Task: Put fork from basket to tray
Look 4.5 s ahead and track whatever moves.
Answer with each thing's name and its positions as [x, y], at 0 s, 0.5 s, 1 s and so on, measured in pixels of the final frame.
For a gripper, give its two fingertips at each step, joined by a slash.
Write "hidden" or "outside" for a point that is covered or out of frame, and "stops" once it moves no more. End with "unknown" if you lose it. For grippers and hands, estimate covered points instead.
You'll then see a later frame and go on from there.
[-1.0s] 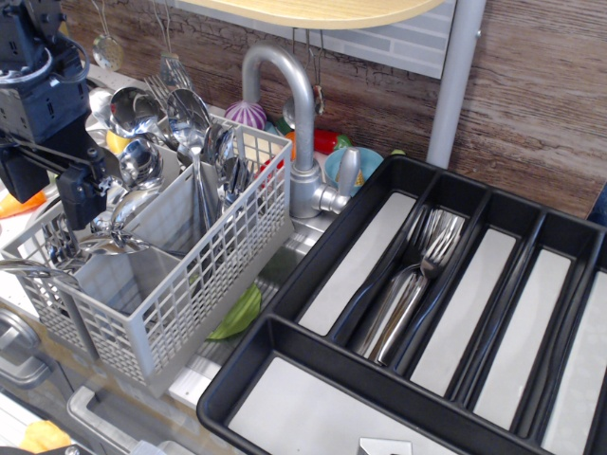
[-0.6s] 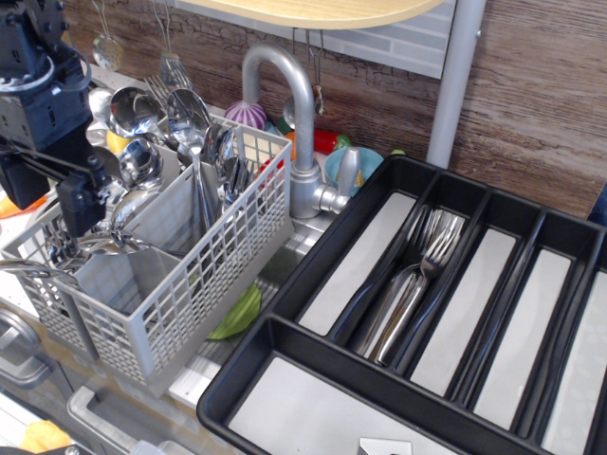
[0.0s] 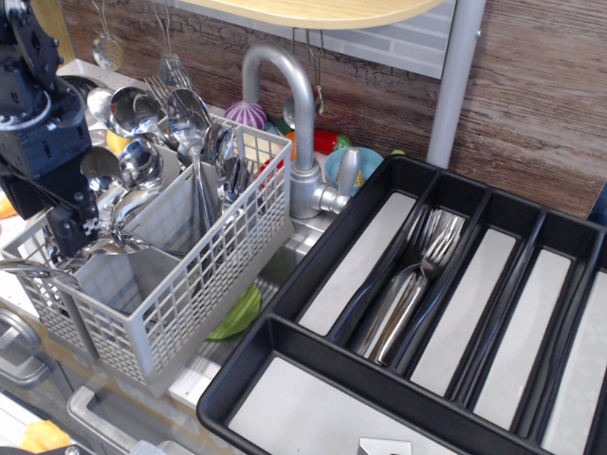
silver metal fork: [69, 275] [69, 277] [66, 272] [55, 186] [122, 91] [236, 136] [349, 180] [378, 209] [392, 246] [380, 271]
black robot gripper: [31, 227]/[69, 257] [42, 245]/[60, 259] [49, 248]/[56, 254] [55, 139]/[62, 144] [142, 15]/[150, 17] [257, 64]/[266, 65] [372, 114]/[382, 114] [399, 163]/[410, 163] [406, 193]/[415, 191] [391, 221]/[400, 219]

